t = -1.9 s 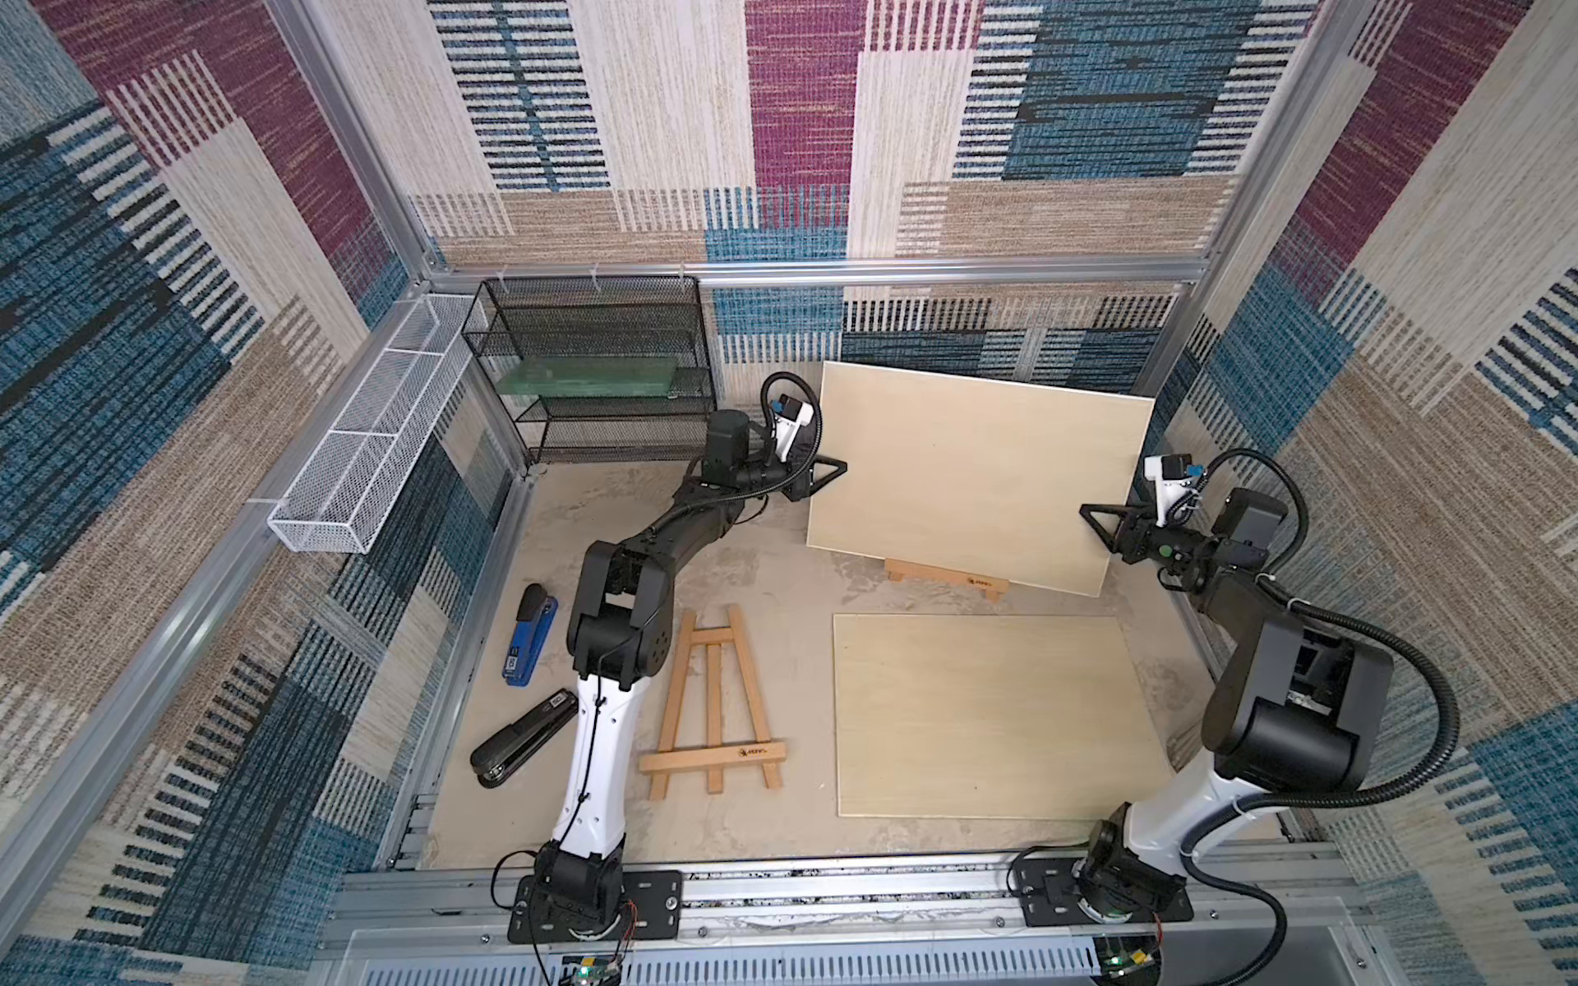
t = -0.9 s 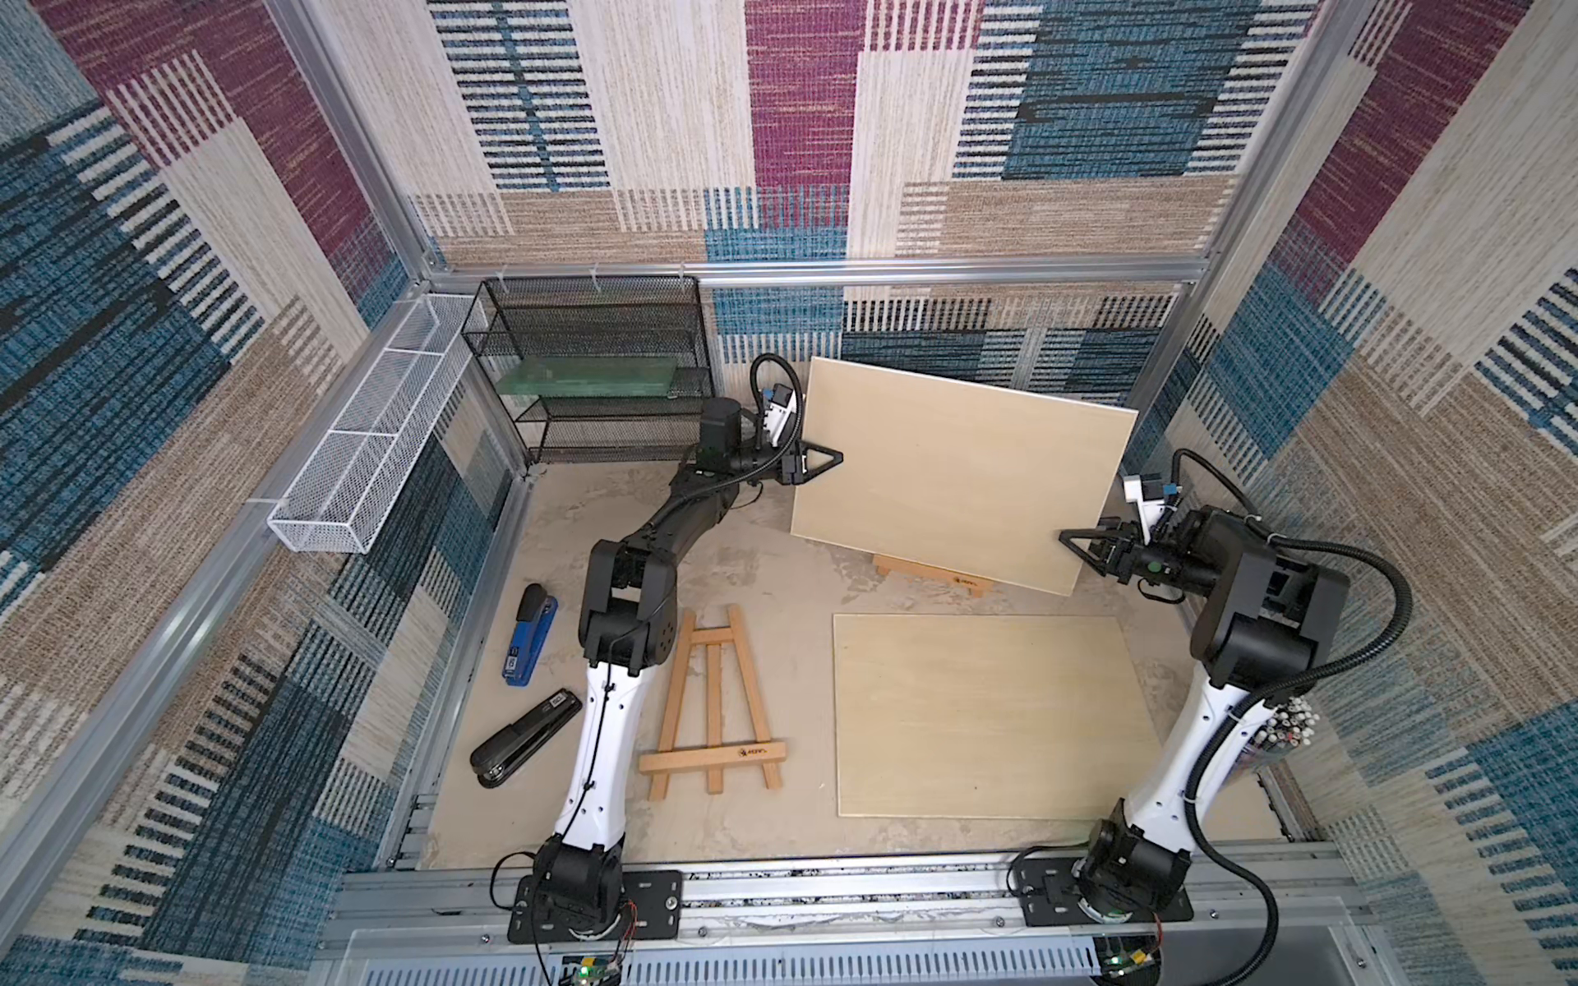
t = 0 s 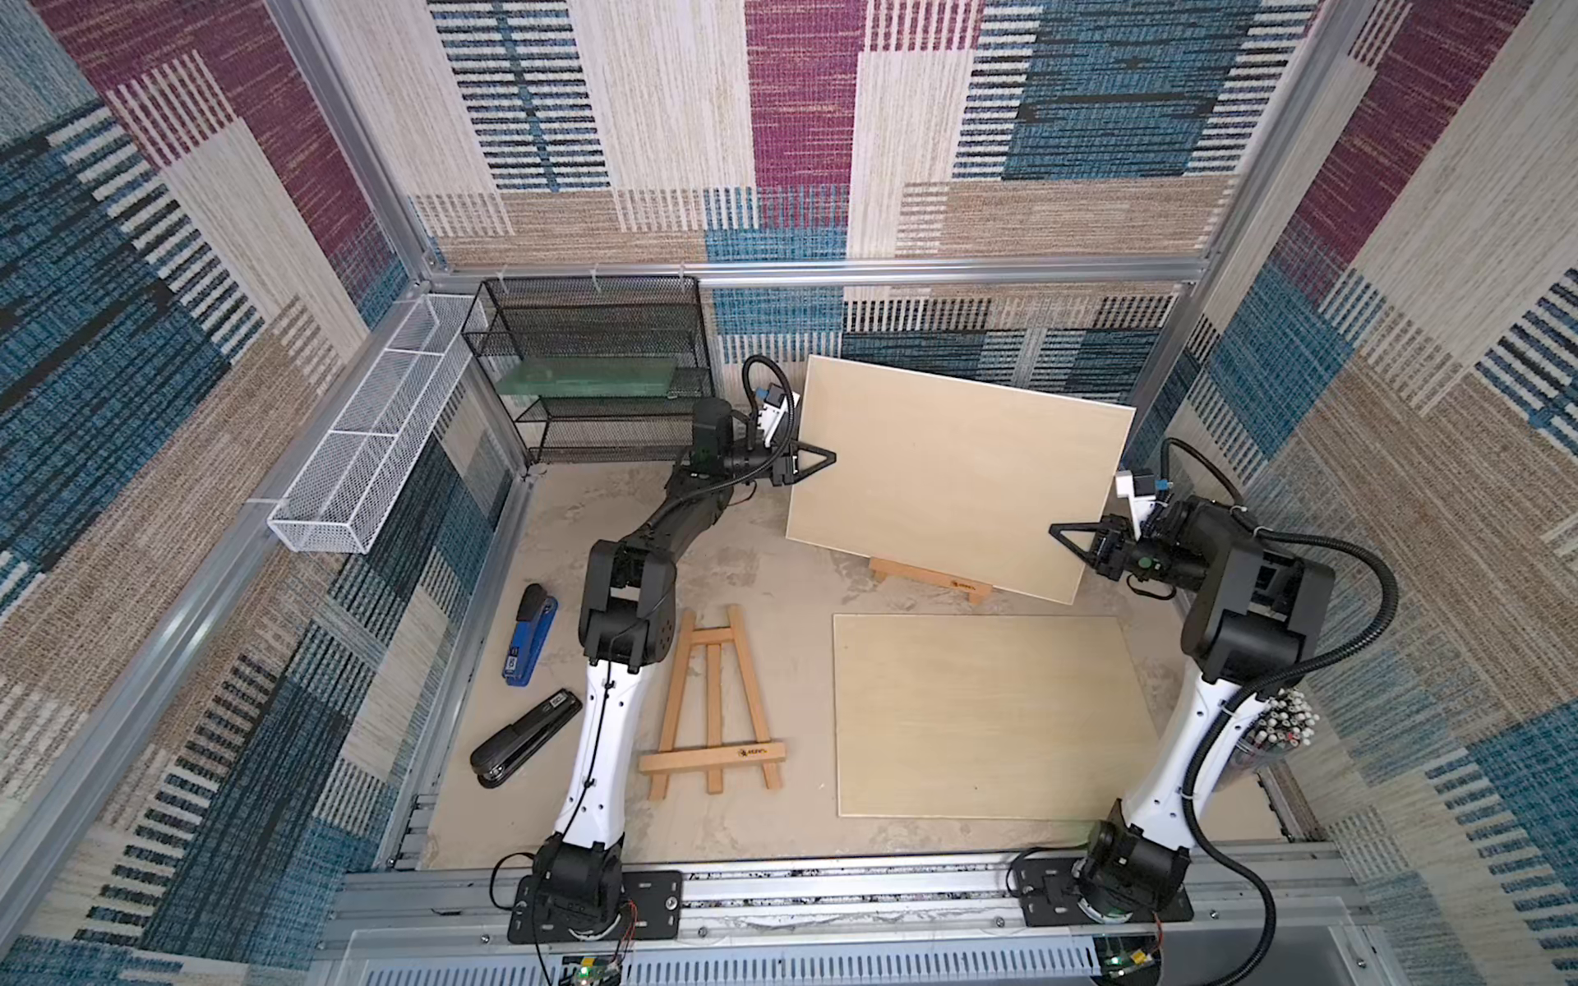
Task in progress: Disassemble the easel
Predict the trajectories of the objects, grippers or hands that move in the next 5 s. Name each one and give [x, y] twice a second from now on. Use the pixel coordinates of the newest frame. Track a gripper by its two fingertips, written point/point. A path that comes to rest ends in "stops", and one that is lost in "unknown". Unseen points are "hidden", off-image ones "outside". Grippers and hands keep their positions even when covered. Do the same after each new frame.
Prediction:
light plywood board: [949, 478] [952, 469] [956, 467] [952, 476] [938, 515] [927, 565] [910, 614] [899, 637] [891, 641] [896, 626] [903, 609]
robot's left gripper: [834, 453]/[838, 457] [836, 448]/[839, 451] [835, 443]/[837, 446] [825, 445]/[826, 447] [808, 488]/[811, 487] [795, 550]/[799, 548] [782, 599]/[787, 596] [763, 634]/[766, 629] [753, 637]/[755, 634] [753, 631]/[754, 628] [747, 601]/[748, 600]
robot's right gripper: [1051, 528]/[1051, 525] [1059, 519]/[1059, 516] [1062, 514]/[1062, 511] [1065, 530]/[1065, 529] [1064, 562]/[1062, 563] [1057, 599]/[1055, 602] [1037, 648]/[1036, 651] [1023, 669]/[1022, 672] [1025, 653]/[1021, 662] [1041, 615]/[1039, 616] [1055, 574]/[1054, 569]

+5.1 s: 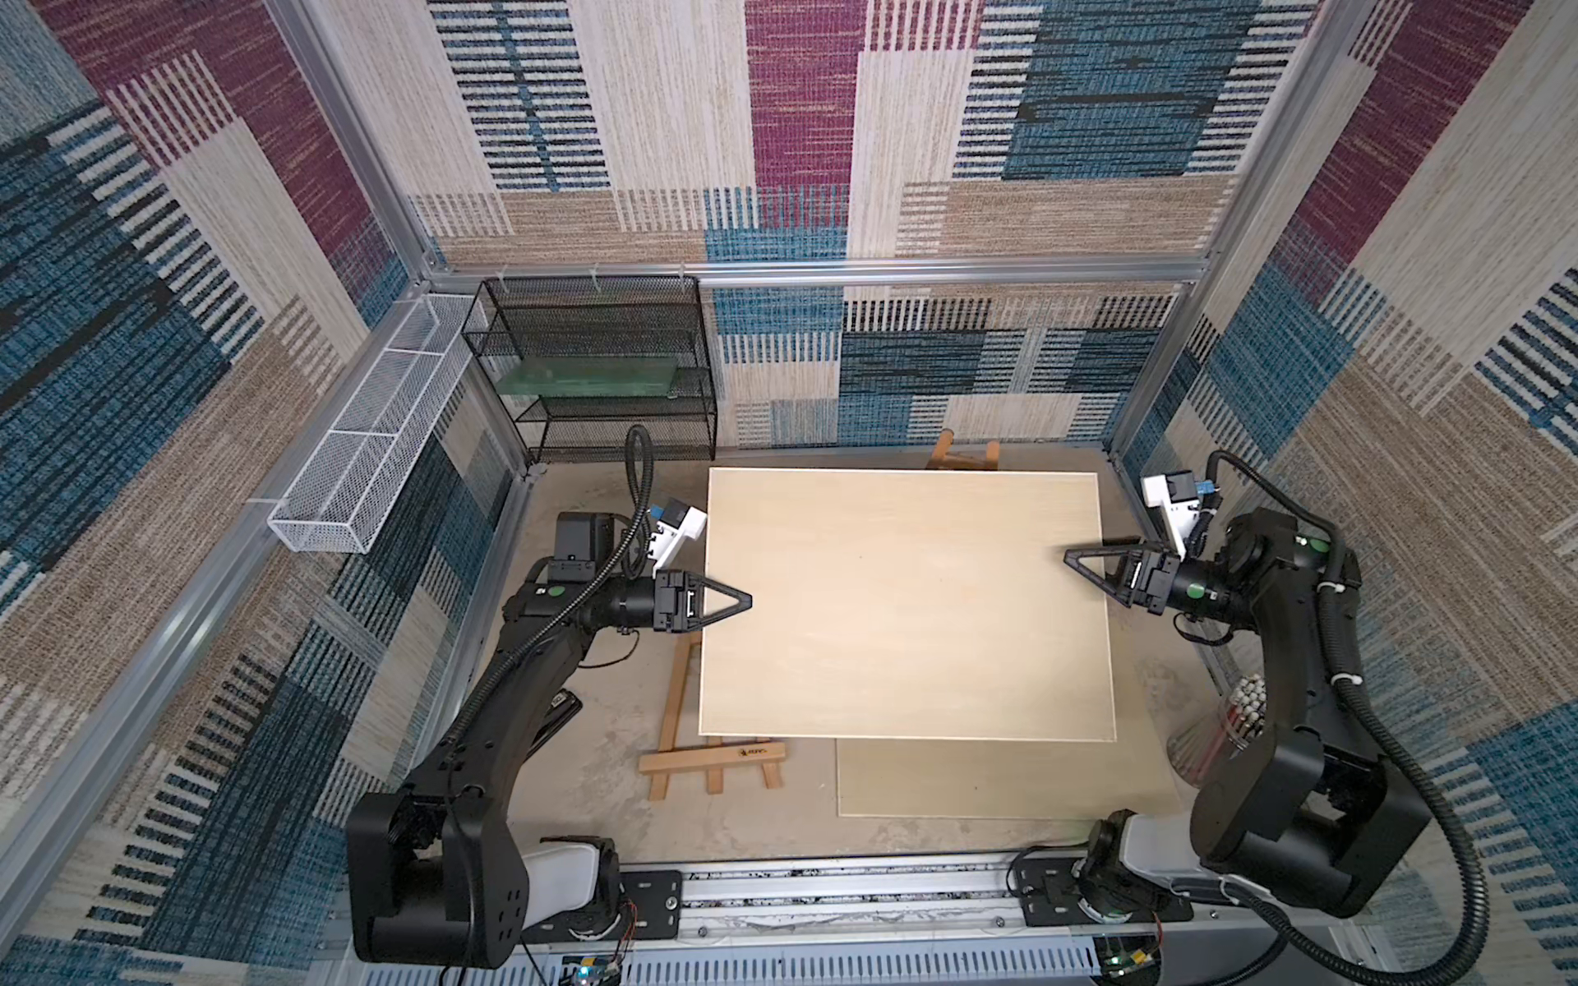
light plywood board: [905, 604] [905, 621] [870, 646] [892, 681] [901, 694] [902, 695] [902, 693] [911, 694] [924, 701] [927, 710] [920, 690]
robot's left gripper: [749, 603]/[749, 602] [752, 621]/[752, 621] [754, 624]/[755, 623] [768, 662]/[770, 660] [776, 664]/[778, 662] [777, 663]/[779, 661] [777, 663]/[779, 661] [779, 667]/[782, 664] [795, 695]/[799, 692] stops
robot's right gripper: [1067, 554]/[1067, 547] [1076, 542]/[1077, 531] [1111, 480]/[1111, 467] [987, 515]/[1012, 506] [1014, 595]/[1050, 609] [1029, 655]/[1069, 696] [1010, 669]/[1048, 711] [1006, 643]/[1045, 685] [1030, 630]/[1070, 672] [1027, 645]/[1069, 688] [1009, 612]/[1053, 647]

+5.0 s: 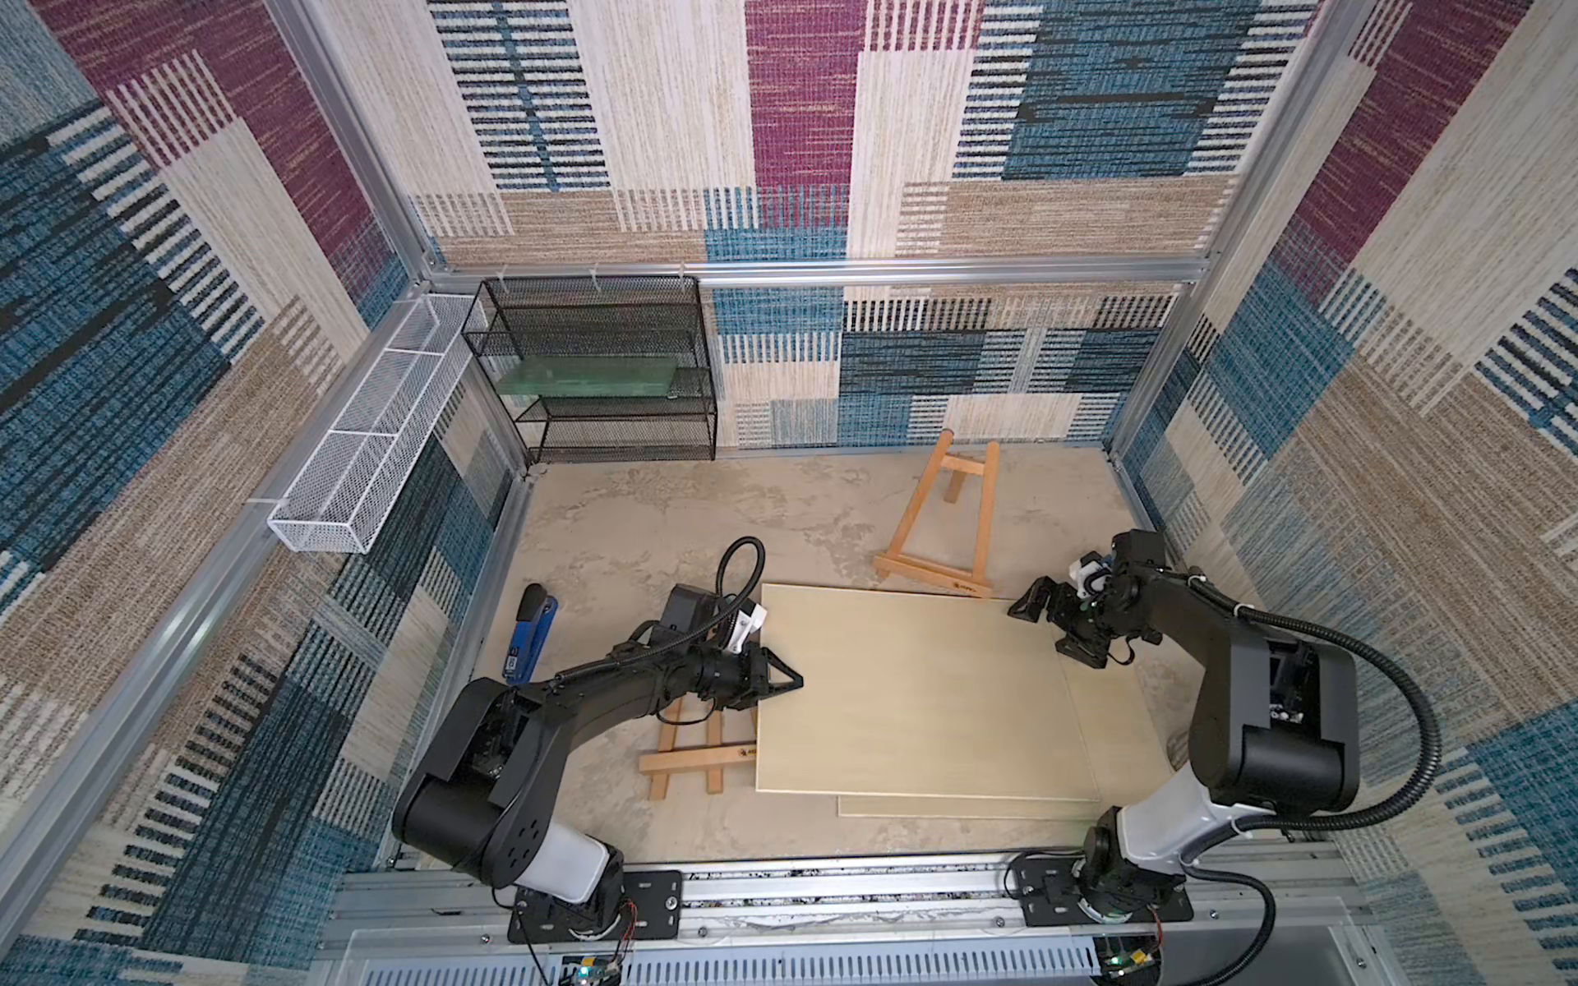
light plywood board: [920, 690] [954, 700] [967, 702] [983, 704] [999, 707] stops
small wooden easel: [947, 520] [947, 520] [947, 520] [947, 520] [947, 520] [947, 520] [947, 520] [944, 516] [937, 507] [929, 501] [890, 505]
robot's left gripper: [790, 691]/[803, 684] [817, 707]/[832, 701] [832, 703]/[856, 697] [826, 708]/[873, 703] [817, 700]/[870, 701] [796, 664]/[852, 670] [766, 636]/[819, 636] [756, 638]/[808, 636] [750, 636]/[803, 632] [728, 598]/[780, 588] [701, 528]/[744, 510]
robot's right gripper: [1009, 612]/[1053, 647] [1040, 610]/[1083, 648] [1056, 609]/[1099, 649] [1061, 596]/[1105, 634] [1057, 591]/[1100, 627] [1001, 574]/[1047, 596] [967, 522]/[1008, 534] [949, 544]/[981, 551] [956, 537]/[968, 539] [953, 528]/[965, 528] [916, 530]/[928, 526]

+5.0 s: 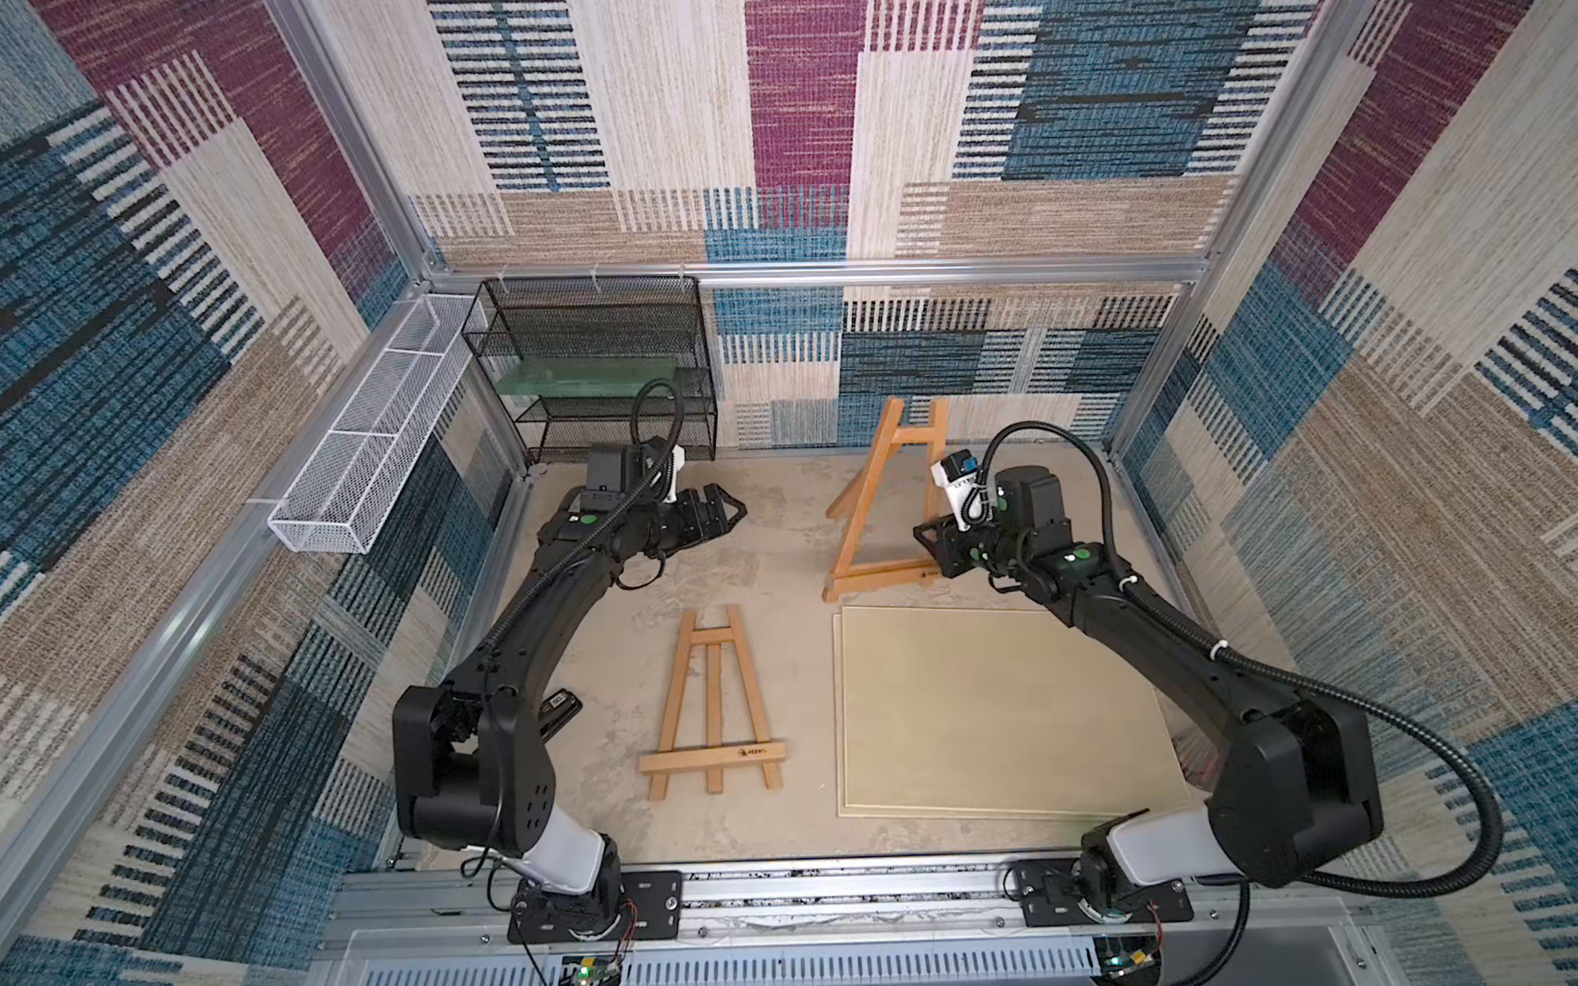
small wooden easel: [890, 505] [841, 564] [833, 550] [831, 545] [803, 559] [710, 592] [673, 589] [644, 597] [683, 535] [700, 611] [710, 651]
robot's left gripper: [701, 528]/[744, 510] [754, 524]/[769, 516] [790, 569]/[805, 563] [815, 579]/[826, 570] [725, 571]/[753, 560] [587, 580]/[632, 560] [574, 584]/[621, 564] [565, 579]/[615, 558] [569, 574]/[618, 553] stops
robot's right gripper: [916, 530]/[927, 526] [868, 584]/[878, 577] [854, 569]/[864, 562] [851, 563]/[860, 557] [832, 572]/[841, 566] [739, 616]/[748, 611] [700, 616]/[710, 614] [671, 629]/[681, 627] [702, 575]/[712, 575] [733, 642]/[744, 640] [746, 674]/[758, 672]

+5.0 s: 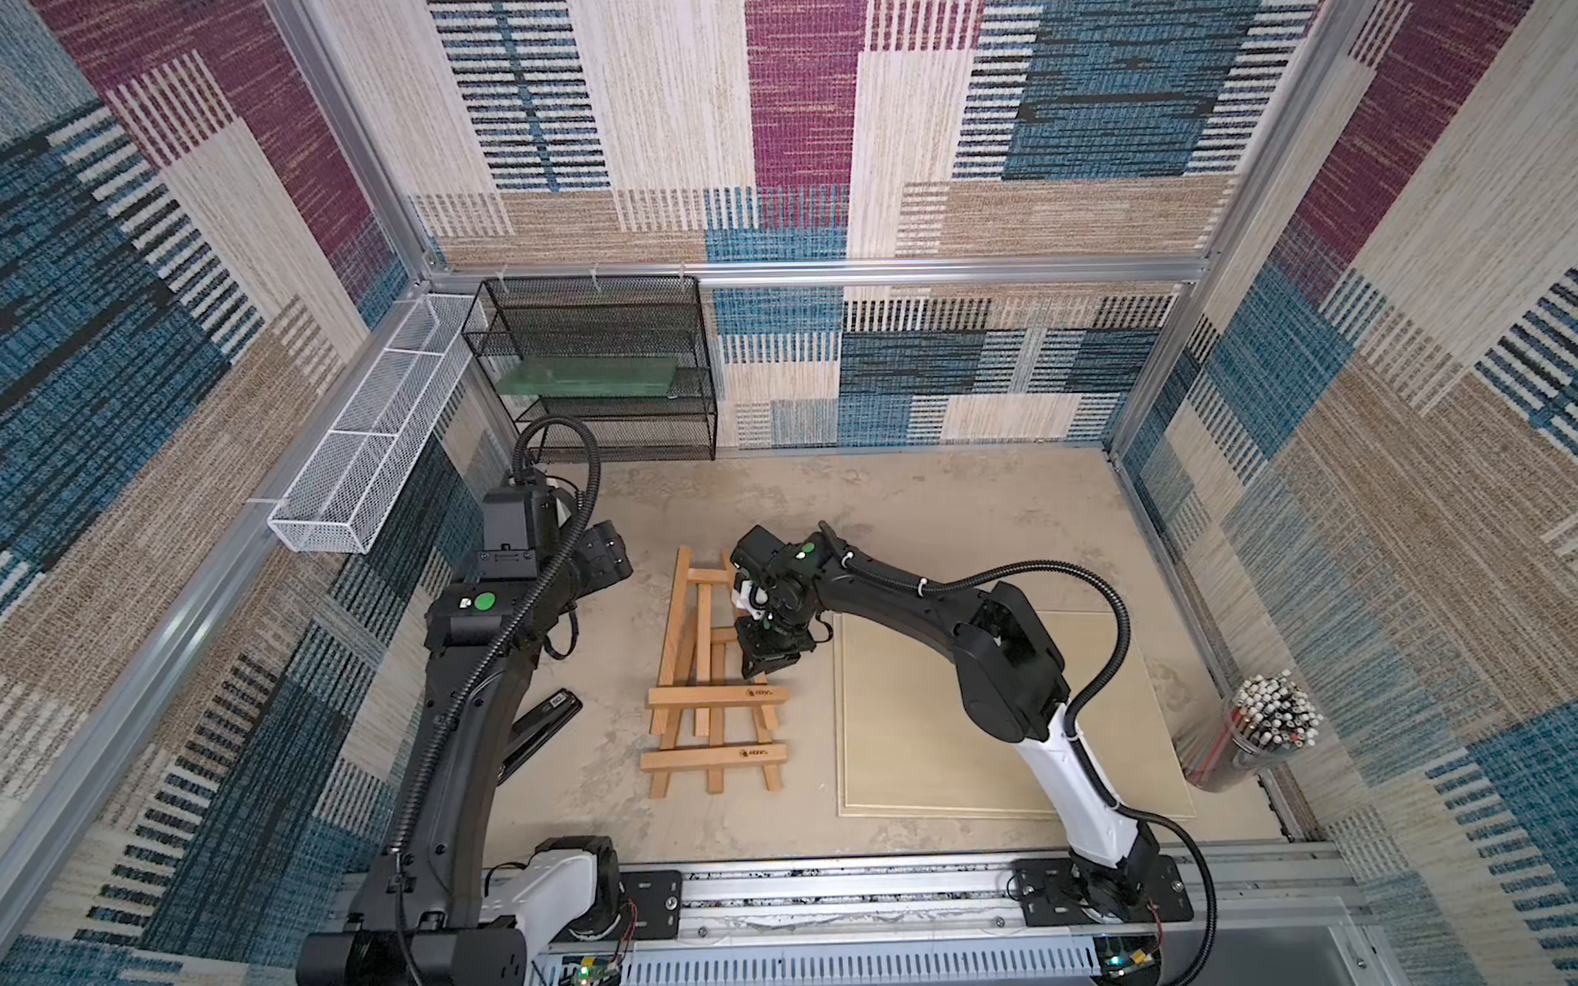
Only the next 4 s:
robot's left gripper: [568, 563]/[620, 542] [570, 573]/[623, 552] [572, 576]/[628, 553] [567, 578]/[635, 554] [585, 604]/[650, 590] [591, 618]/[654, 614] [591, 600]/[653, 597] stops
robot's right gripper: [746, 674]/[758, 672] [734, 674]/[754, 670] [730, 662]/[765, 656] [750, 591]/[804, 586] [921, 551]/[974, 553] [1023, 568]/[1079, 574] [1025, 577]/[1083, 577] [1032, 573]/[1091, 573] [1016, 582]/[1073, 581]

